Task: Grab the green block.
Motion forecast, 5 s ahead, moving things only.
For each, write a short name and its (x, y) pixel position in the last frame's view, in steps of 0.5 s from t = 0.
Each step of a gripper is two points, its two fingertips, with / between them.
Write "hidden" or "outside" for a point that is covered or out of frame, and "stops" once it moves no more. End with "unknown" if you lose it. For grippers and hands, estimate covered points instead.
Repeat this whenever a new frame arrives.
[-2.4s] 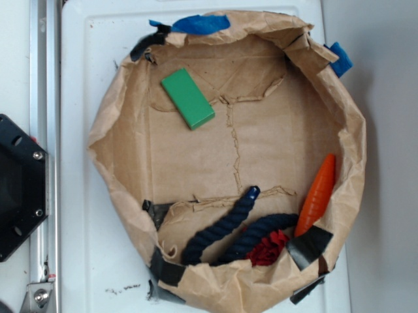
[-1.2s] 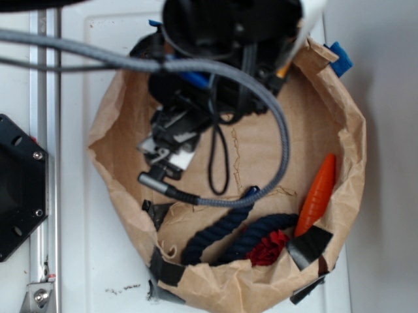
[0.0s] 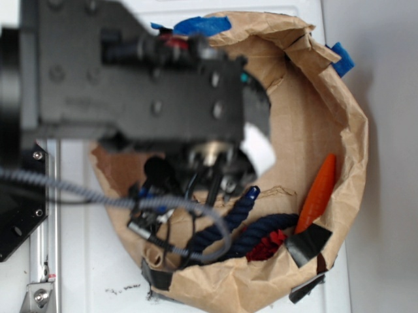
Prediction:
green block: hidden (187, 98) hidden (187, 98) (187, 98) (187, 98) (187, 98) (183, 101) (177, 105) hidden hidden
robot's right gripper: (208, 134)/(172, 192) (184, 149)/(147, 204) (202, 125)/(168, 183) (229, 91)/(200, 142) (223, 75)/(194, 125) (218, 75)/(188, 123) (224, 74)/(193, 119) (211, 81)/(178, 123) (207, 88)/(171, 130) (208, 100)/(170, 142) (204, 102)/(167, 145)

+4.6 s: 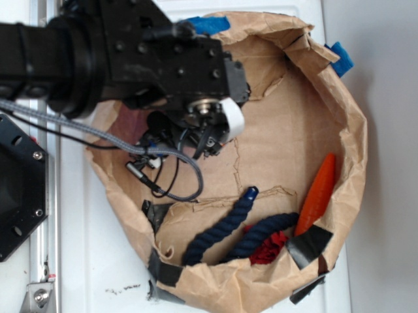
green block: hidden hidden hidden (168, 122) (172, 120) (179, 117) (183, 114) (182, 118) (183, 114) (189, 115) (197, 142)
robot's right gripper: (206, 102)/(167, 144) (205, 101)/(168, 144) (196, 95)/(162, 140) (169, 91)/(134, 138) (186, 79)/(155, 126) (190, 69)/(160, 115) (200, 82)/(168, 125) (202, 103)/(174, 136) (205, 98)/(178, 131) (200, 92)/(181, 138) (206, 114)/(208, 169)

